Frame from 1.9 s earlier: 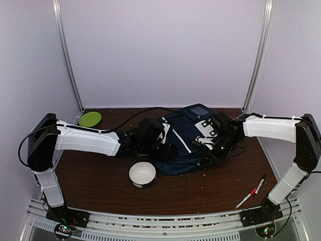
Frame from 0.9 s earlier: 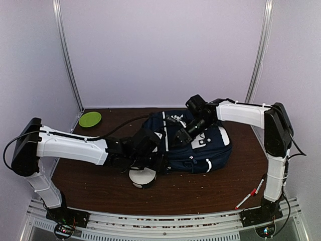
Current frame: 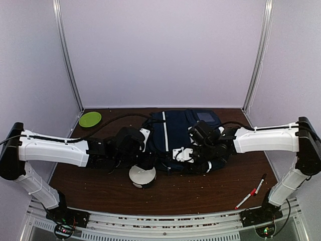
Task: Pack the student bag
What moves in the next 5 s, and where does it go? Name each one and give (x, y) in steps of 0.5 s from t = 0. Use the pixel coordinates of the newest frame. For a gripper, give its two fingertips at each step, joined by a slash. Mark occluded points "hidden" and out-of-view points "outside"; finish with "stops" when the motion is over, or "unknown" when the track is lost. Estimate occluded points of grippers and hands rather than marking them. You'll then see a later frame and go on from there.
navy blue backpack: (187, 141) (187, 141) (187, 140) (188, 138) (188, 137) (188, 137) (189, 136) (190, 135) (192, 136) (194, 135) (195, 135)
robot's left gripper: (148, 152)/(159, 156) (150, 155)/(160, 159) (159, 161)/(167, 164) (165, 156)/(174, 159) (163, 157)/(171, 159) (165, 158)/(176, 160) (172, 156)/(174, 156) (166, 153)/(167, 153) (154, 152)/(155, 152) (155, 150)/(155, 150) (158, 151)/(159, 151)
robot's right gripper: (182, 172)/(182, 160) (180, 166)/(180, 165) (181, 156)/(181, 156) (183, 154)/(183, 153) (183, 151)/(183, 151) (183, 151)/(183, 150) (183, 149)/(183, 149) (186, 147)/(186, 147) (218, 147)/(218, 146) (223, 142)/(226, 135) (181, 152)/(182, 144)

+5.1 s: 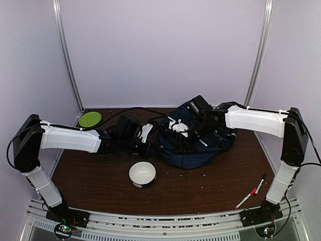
black-capped marker: (260, 185) (260, 185) (260, 185) (260, 185) (260, 185) (260, 185) (260, 185) (260, 185) hidden hidden (268, 185)
robot's left gripper: (159, 152)/(159, 152) (159, 153)/(159, 153) (159, 150)/(160, 150) (154, 151)/(154, 151) (156, 143)/(157, 144) (156, 141)/(156, 141) (139, 127)/(145, 129) (135, 127)/(141, 130) (135, 127)/(141, 130) (134, 127)/(140, 130) (136, 122)/(141, 125)
robot's right gripper: (174, 152)/(175, 144) (173, 156)/(174, 147) (181, 155)/(181, 154) (204, 164)/(204, 163) (213, 164)/(213, 163) (213, 165)/(213, 164) (225, 166)/(225, 155) (251, 191)/(247, 183) (248, 195)/(245, 190) (249, 200)/(245, 194) (245, 195)/(244, 193)

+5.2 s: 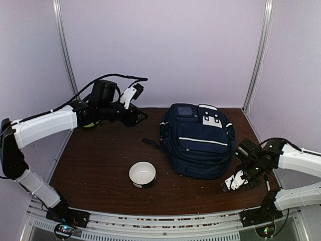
red-capped marker: hidden (237, 156) (241, 139) (242, 134) (242, 136) (236, 140) hidden hidden hidden hidden hidden
robot's left gripper: (141, 113)/(147, 117) (179, 125)/(182, 133) (200, 141)/(201, 151) (197, 142)/(198, 151) (199, 138)/(200, 143) (199, 135)/(200, 135) (198, 126)/(198, 127) (197, 125)/(197, 126) (195, 124)/(196, 125) (191, 123)/(192, 123) (192, 126)/(193, 126)
robot's right gripper: (240, 184)/(239, 183) (242, 155)/(242, 153) (245, 135)/(246, 134) (242, 137)/(242, 137) (242, 140)/(243, 139) (238, 145)/(239, 144) (229, 143)/(229, 141) (219, 135)/(219, 133) (208, 136)/(208, 134) (204, 137)/(206, 128) (226, 154)/(226, 145)

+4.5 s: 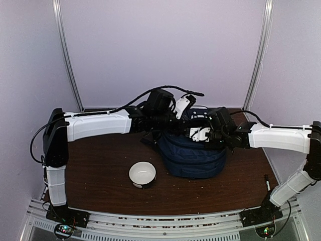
black-capped marker: (268, 185) (268, 185) (268, 185) (268, 185) (268, 185) (268, 185) hidden (266, 170) (246, 139) hidden hidden
robot's left gripper: (191, 123)/(192, 123) (192, 125)/(192, 125) (194, 138)/(195, 138) (195, 138)/(195, 139) (194, 140)/(194, 140) (192, 139)/(193, 139) (192, 138)/(193, 139) (192, 135)/(193, 136) (191, 132)/(192, 132) (189, 125)/(189, 125) (186, 121)/(187, 121)
robot's right gripper: (204, 138)/(205, 129) (220, 150)/(220, 140) (254, 181)/(253, 173) (264, 182)/(268, 177) (268, 184)/(274, 178) (269, 189)/(274, 186) (272, 187)/(273, 186) (267, 173)/(268, 172) (244, 140)/(245, 139) (219, 129)/(219, 126) (201, 125)/(201, 123)

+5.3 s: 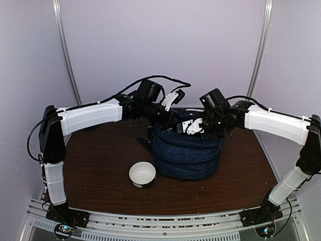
navy blue backpack: (186, 143) (185, 142) (186, 143) (186, 144) (187, 145) (187, 145) (187, 145) (187, 145) (188, 145) (194, 148) (194, 149)
robot's left gripper: (182, 121)/(182, 121) (180, 121)/(181, 121) (175, 126)/(178, 128) (151, 133)/(157, 139) (151, 145)/(157, 150) (159, 138)/(165, 143) (157, 143)/(163, 149) (164, 147)/(166, 148) (175, 155)/(175, 156) (203, 161)/(203, 161) (189, 150)/(193, 156)
robot's right gripper: (195, 131)/(194, 129) (192, 134)/(192, 126) (205, 139)/(206, 130) (204, 153)/(205, 144) (202, 140)/(204, 134) (205, 139)/(207, 134) (205, 139)/(207, 133) (205, 139)/(207, 133) (204, 140)/(206, 134) (207, 135)/(210, 130) (219, 140)/(221, 133)

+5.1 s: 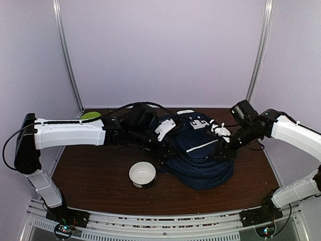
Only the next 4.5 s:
robot's left gripper: (174, 147)/(178, 154) (168, 150)/(172, 156) (167, 148)/(172, 153) (169, 141)/(174, 148) (176, 137)/(181, 144) (180, 140)/(185, 147) (198, 151)/(202, 160) (209, 148)/(212, 158) (207, 146)/(210, 156) (206, 144)/(210, 154)
robot's right gripper: (212, 158)/(214, 151) (200, 160)/(204, 151) (199, 163)/(207, 144) (224, 153)/(235, 136) (223, 158)/(230, 148) (222, 155)/(223, 153) (223, 151)/(223, 150) (222, 151)/(222, 151) stops

